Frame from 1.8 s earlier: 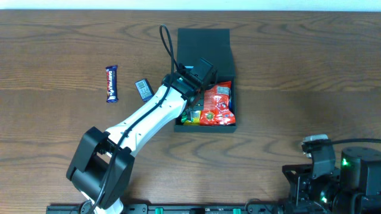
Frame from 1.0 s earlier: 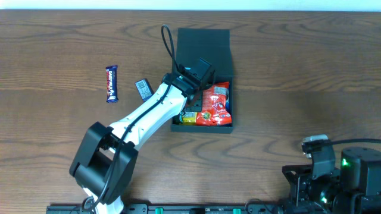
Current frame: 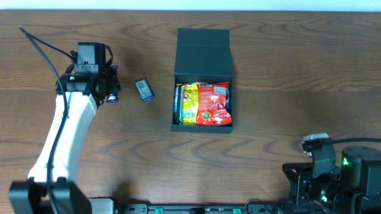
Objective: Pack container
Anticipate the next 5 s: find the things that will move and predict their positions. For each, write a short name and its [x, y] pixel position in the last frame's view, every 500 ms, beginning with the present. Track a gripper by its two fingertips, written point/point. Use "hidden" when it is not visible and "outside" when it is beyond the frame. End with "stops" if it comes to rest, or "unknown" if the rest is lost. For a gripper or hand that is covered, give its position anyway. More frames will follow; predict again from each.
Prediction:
Dairy Milk chocolate bar: [111, 84] [111, 84] [111, 84] [111, 84] [113, 84] [114, 86] [124, 79] [157, 76] [185, 96] [185, 102] [186, 105]
robot's left gripper: [85, 88]/[109, 80] [96, 89]/[120, 89] [97, 83]/[120, 84] [102, 87]/[122, 88] [108, 87]/[118, 87] [110, 88]/[117, 88] [114, 82]/[120, 82] [161, 77]/[168, 78] [184, 101]/[191, 101] [180, 102]/[196, 102] [171, 95]/[189, 95]
robot's right gripper: [284, 167]/[284, 167] [277, 167]/[291, 165] [276, 167]/[293, 164] [275, 165]/[294, 162] [275, 165]/[294, 161] [275, 164]/[294, 160] [275, 163]/[294, 160] [275, 165]/[294, 161] [275, 166]/[294, 163] stops

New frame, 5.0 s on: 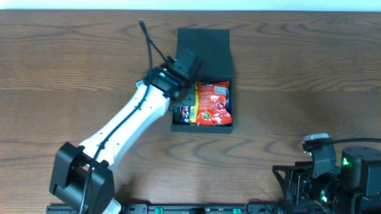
small blue pack with barcode: [144, 90] [144, 90] [144, 90] [144, 90] [146, 90] [146, 91] hidden hidden hidden [194, 105] [194, 105]
robot's left gripper: [171, 95]/[189, 95] [134, 81]/[157, 76] [140, 93]/[160, 84] [139, 95]/[156, 86] [144, 94]/[153, 89] [144, 96]/[152, 92] [153, 79]/[164, 77] [190, 102]/[200, 103] [190, 108]/[207, 110] [196, 81]/[199, 81] [159, 61]/[159, 60]
robot's right gripper: [274, 168]/[294, 165] [274, 168]/[295, 164] [274, 169]/[295, 166] [274, 169]/[295, 166] [274, 169]/[295, 166] [274, 169]/[295, 166] [274, 169]/[295, 166] [274, 172]/[295, 168] [274, 171]/[296, 167] [288, 147]/[288, 147] [252, 101]/[252, 101]

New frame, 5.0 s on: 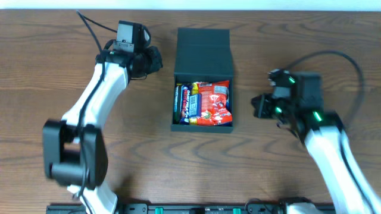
dark green box with hinged lid: [202, 81] [202, 81] [202, 80] [202, 82] [202, 99] [201, 104] stops
robot's left gripper: [159, 61]/[159, 60] [169, 62]/[170, 62] [176, 64]/[176, 64] [179, 59]/[179, 59] [176, 47]/[177, 46] [172, 49]/[173, 49] [147, 38]/[148, 38] [113, 121]/[114, 122] [116, 145]/[130, 152] [106, 153]/[139, 167] [98, 160]/[132, 167]
robot's right gripper: [252, 101]/[252, 101] [232, 78]/[232, 78] [226, 71]/[226, 71] [225, 62]/[225, 62] [231, 47]/[231, 47] [233, 59]/[233, 59] [263, 78]/[263, 78] [278, 163]/[278, 163] [288, 203]/[305, 191] [279, 213]/[312, 191] [279, 207]/[314, 191]

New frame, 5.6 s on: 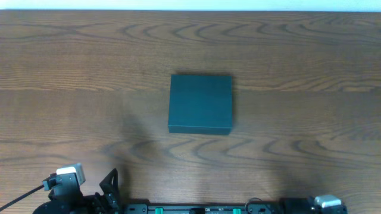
robot's left gripper: [80, 174]/[114, 170] [90, 179]/[118, 170] [89, 177]/[113, 163] [90, 169]/[113, 155] [98, 143]/[128, 144] [105, 145]/[134, 151] stops
robot's right gripper: [273, 205]/[308, 198] [268, 203]/[301, 199] [268, 203]/[301, 198] [268, 203]/[301, 198] [268, 203]/[301, 198] [268, 203]/[301, 198] [268, 203]/[301, 198] [269, 201]/[302, 196] [272, 148]/[305, 143] [262, 145]/[293, 143] [262, 147]/[292, 144]

